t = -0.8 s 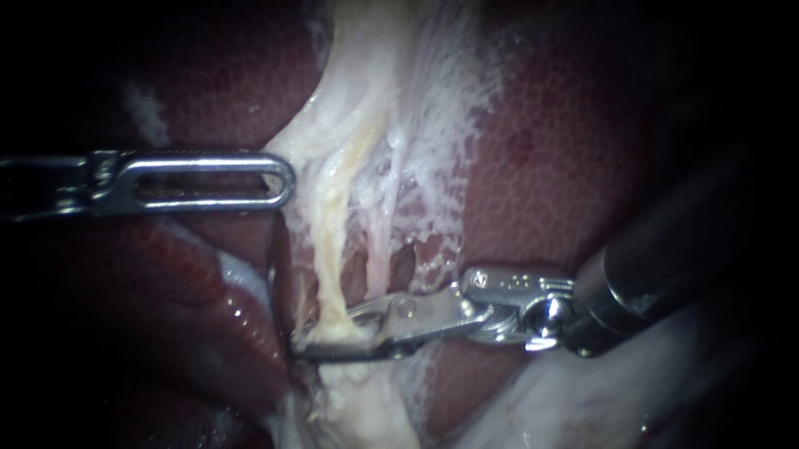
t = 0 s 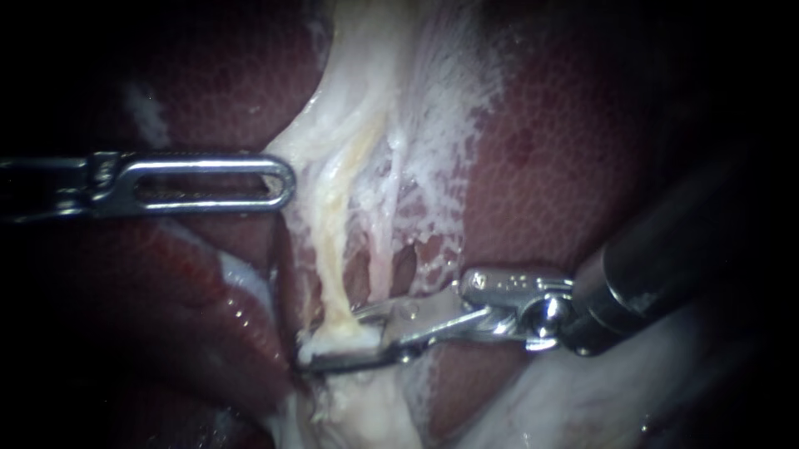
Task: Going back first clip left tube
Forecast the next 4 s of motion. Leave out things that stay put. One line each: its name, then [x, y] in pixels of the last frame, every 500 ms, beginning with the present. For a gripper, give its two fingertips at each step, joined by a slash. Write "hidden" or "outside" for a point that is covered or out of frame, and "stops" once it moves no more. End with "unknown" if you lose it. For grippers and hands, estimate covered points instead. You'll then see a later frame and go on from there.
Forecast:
right gripper: [302, 337]/[301, 364] [313, 323]/[318, 393] [317, 316]/[327, 389] [341, 302]/[352, 378] [365, 288]/[377, 367] [422, 240]/[436, 326] [471, 204]/[486, 296] [505, 200]/[521, 295] [513, 203]/[528, 298]

